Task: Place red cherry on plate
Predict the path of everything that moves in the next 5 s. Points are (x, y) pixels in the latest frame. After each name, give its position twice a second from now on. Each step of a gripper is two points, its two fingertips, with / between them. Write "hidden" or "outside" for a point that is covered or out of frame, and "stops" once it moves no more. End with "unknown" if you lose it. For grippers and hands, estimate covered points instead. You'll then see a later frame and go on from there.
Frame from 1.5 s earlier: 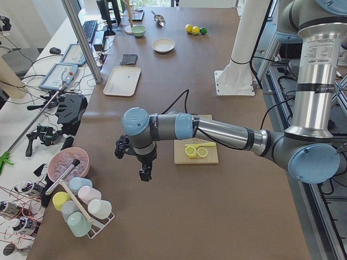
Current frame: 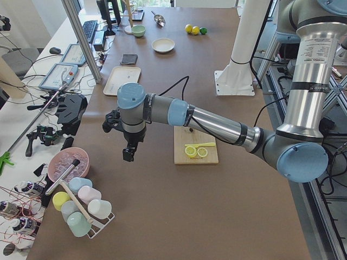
cream round plate: (163, 45) (163, 45) (163, 45) (163, 45) (163, 45) (164, 46) (165, 49) (165, 59) (165, 70) (167, 75) (169, 79)
robot's left gripper: (132, 160)/(141, 143) (120, 159)/(130, 142) (120, 161)/(130, 144) stops
robot's right gripper: (171, 4)/outside (167, 5)/(166, 1) (167, 20)/(166, 17) (166, 35)/(166, 31) (166, 41)/(167, 37) (166, 42)/(166, 41) (165, 42)/(165, 42) (161, 48)/(161, 48) (164, 62)/(164, 62) (172, 74)/(172, 74) (170, 74)/(172, 73)

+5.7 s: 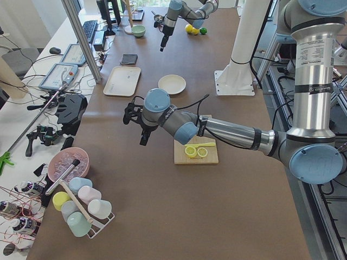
dark red cherries: hidden hidden hidden (191, 129) (191, 129) (191, 125) (191, 121) (187, 106) (179, 85) (174, 86) (173, 89)
robot's left gripper: (143, 142)/(148, 125) (169, 132)/(172, 117) (180, 133)/(182, 119) (186, 134)/(189, 122) (190, 133)/(192, 125) (191, 131)/(191, 127) (190, 123)/(191, 122) (187, 106)/(187, 105) (177, 82)/(178, 81) (173, 82)/(173, 78) (169, 81)/(170, 70)
robot's right gripper: (160, 52)/(162, 48) (155, 30)/(156, 25) (159, 13)/(159, 9) (164, 9)/(163, 4) (164, 9)/(163, 4) (165, 9)/(164, 4) (165, 9)/(164, 4) (167, 9)/(166, 4) (169, 8)/(168, 3) (170, 8)/(169, 3) (173, 8)/(173, 3)

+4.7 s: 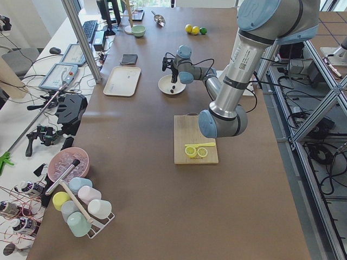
robot's left gripper: (172, 82)/(173, 76) (166, 80)/(167, 68) (150, 88)/(153, 77) (132, 116)/(139, 104) (134, 153)/(142, 137) (145, 170)/(150, 152) (151, 180)/(155, 161) (157, 187)/(160, 167) (161, 191)/(163, 171) stops
robot's right gripper: (171, 8)/(171, 4) (174, 8)/(174, 4) (176, 7)/(176, 3) (177, 5)/(177, 0) stops

